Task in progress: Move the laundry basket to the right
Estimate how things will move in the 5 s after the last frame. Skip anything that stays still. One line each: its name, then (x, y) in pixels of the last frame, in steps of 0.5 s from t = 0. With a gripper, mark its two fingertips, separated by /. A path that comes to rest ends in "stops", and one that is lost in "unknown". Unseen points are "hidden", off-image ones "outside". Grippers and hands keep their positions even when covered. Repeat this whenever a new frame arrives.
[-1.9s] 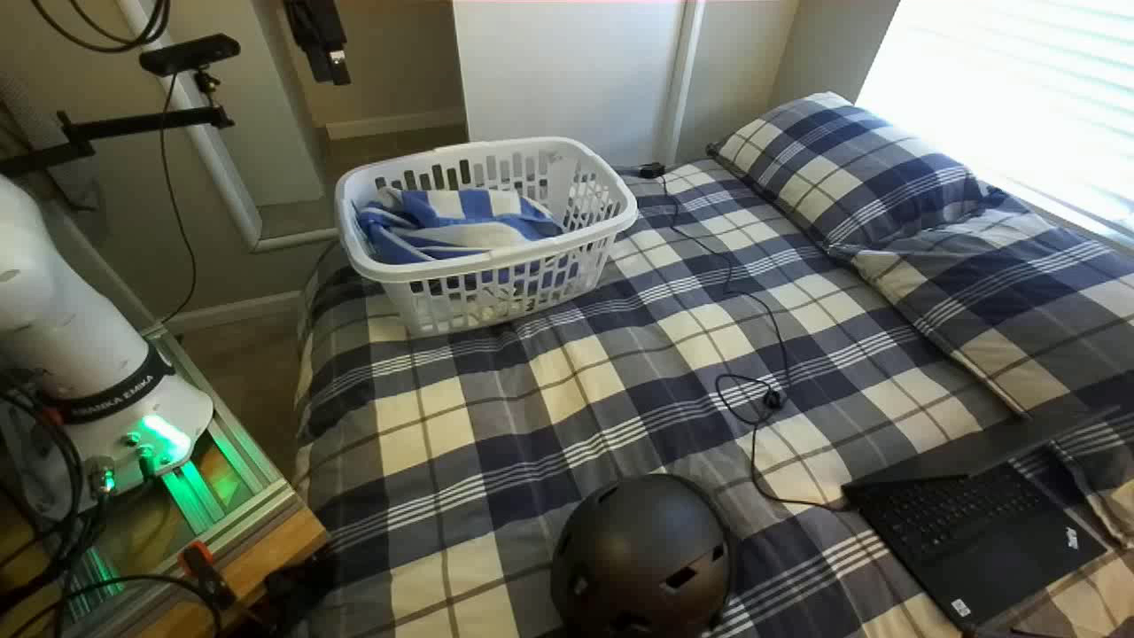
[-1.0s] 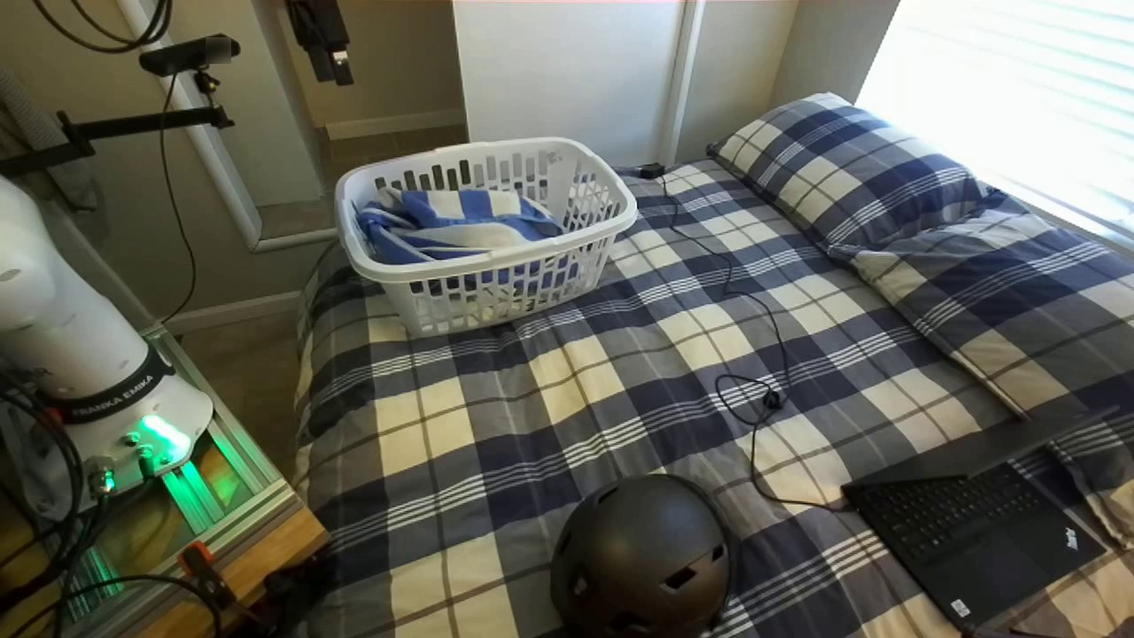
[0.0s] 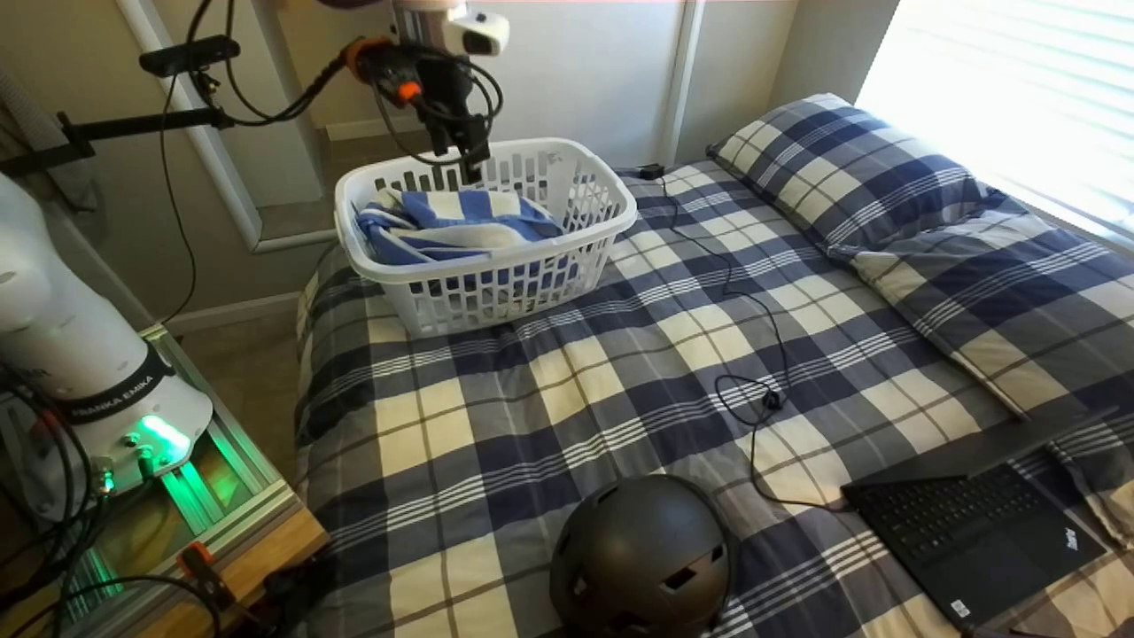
white laundry basket: (487, 232) (487, 232) (487, 232) (487, 232) (487, 232) (487, 232) (487, 232) (487, 234) (492, 233) (513, 238) (553, 253)
blue and white striped towel: (462, 237) (462, 237) (462, 237) (462, 237) (462, 237) (462, 237) (462, 238) (463, 239) (469, 238) (492, 242) (528, 258)
gripper: (475, 180)/(445, 156) (491, 233)/(469, 202) (511, 262)/(494, 233) (511, 262)/(494, 233) (514, 269)/(497, 239) (530, 274)/(513, 248) (529, 269)/(521, 258) (529, 272)/(524, 263) (537, 262)/(531, 254) (569, 235)/(561, 227) (600, 252)/(594, 243)

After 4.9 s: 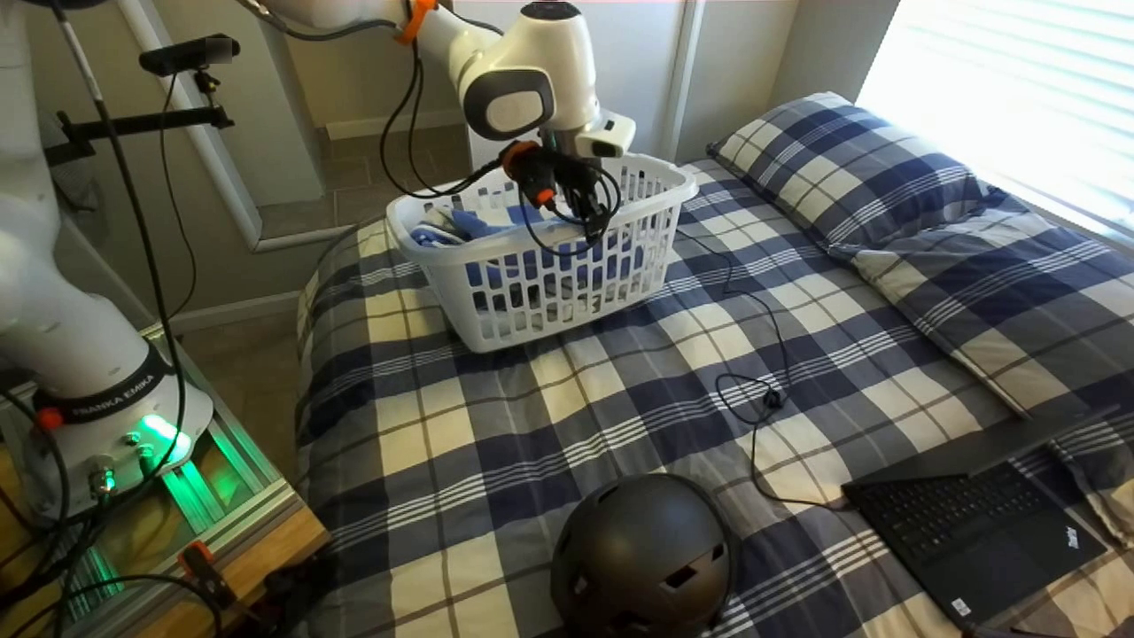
white laundry basket: (544, 248) (574, 266) (569, 268) (600, 279) (631, 290) (664, 302) (679, 307) (677, 307) (682, 291) stops
blue and white striped towel: (521, 253) (546, 269) (542, 271) (572, 282) (601, 293) (632, 304) (649, 307) (647, 307) (657, 291) stops
gripper: (593, 242)/(586, 234) (601, 283)/(597, 272) (596, 283)/(591, 272) (629, 310)/(626, 298) (656, 325)/(655, 312) (674, 352)/(677, 337) (681, 355)/(685, 341) (677, 344)/(682, 330) (667, 293)/(674, 281) (639, 295)/(645, 285) (628, 300)/(634, 289)

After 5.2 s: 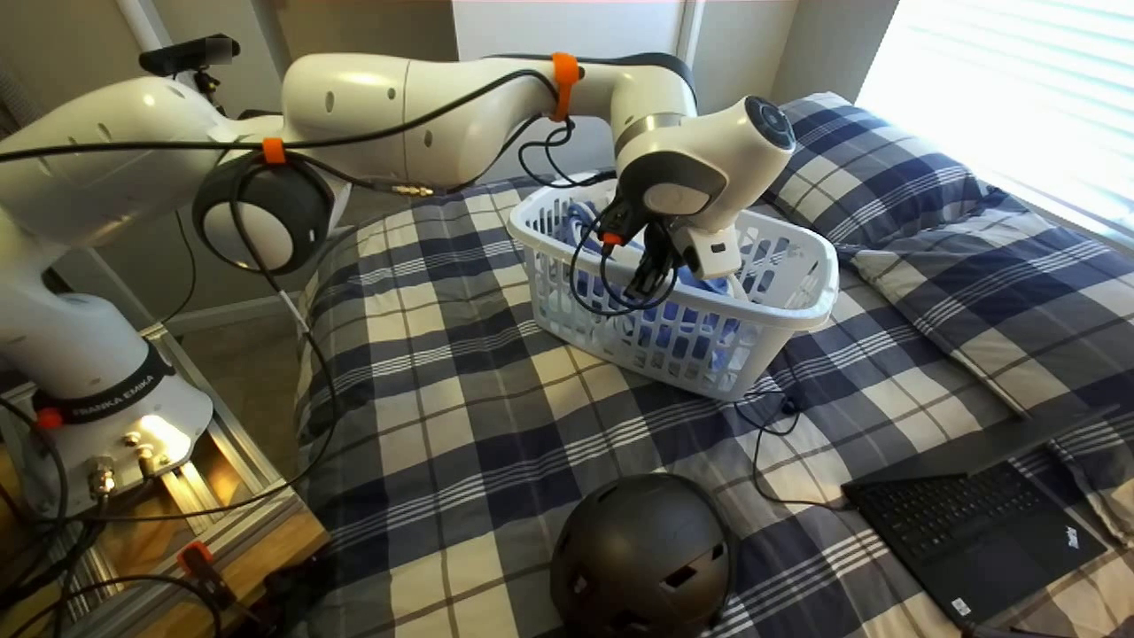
gripper: (629, 300)/(634, 289) (633, 304)/(640, 289) (635, 304)/(644, 267) (635, 301)/(628, 258) (647, 271)/(626, 233) (642, 271)/(619, 232) (595, 258)/(566, 227) (569, 242)/(532, 220) (564, 229)/(520, 213) (540, 213)/(497, 201) (543, 210)/(501, 198)

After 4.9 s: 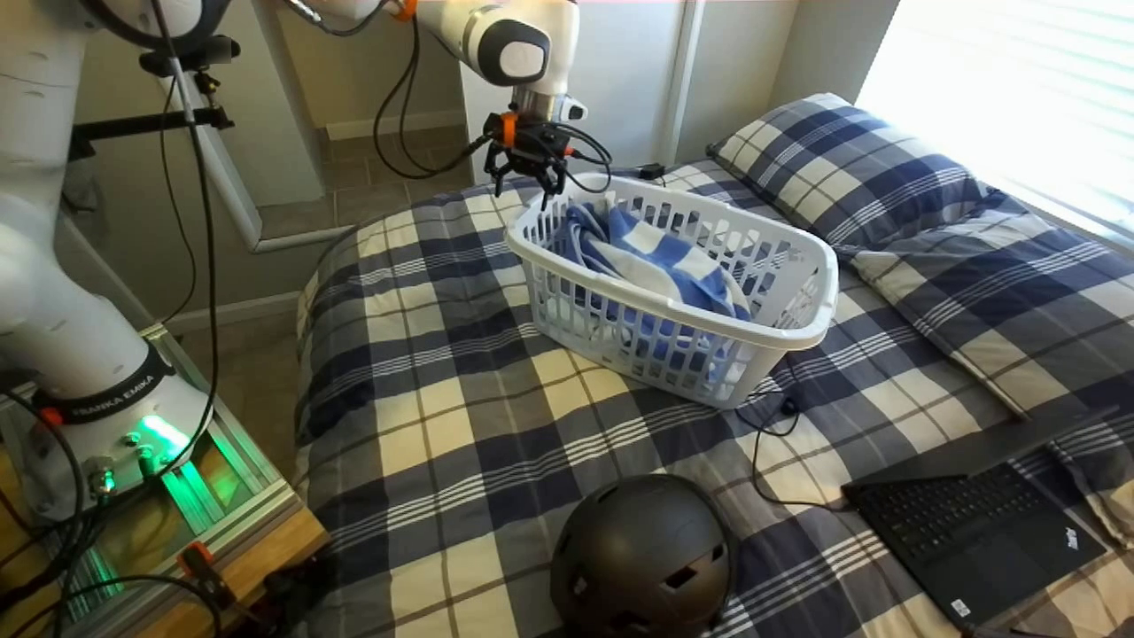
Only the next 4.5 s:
white laundry basket: (673, 291) (673, 291) (673, 291) (673, 289) (681, 285) (701, 282) (715, 285) (724, 289) stops
blue and white striped towel: (654, 289) (654, 289) (654, 289) (654, 288) (661, 282) (683, 280) (698, 284) (709, 290) stops
gripper: (543, 210)/(501, 197) (544, 210)/(503, 198) (548, 211)/(512, 199) (541, 215)/(526, 210) (555, 201)/(545, 198) (588, 181)/(579, 177) (624, 168)/(617, 164) (637, 167)/(628, 160) (596, 161)/(573, 152) (564, 162)/(536, 154)

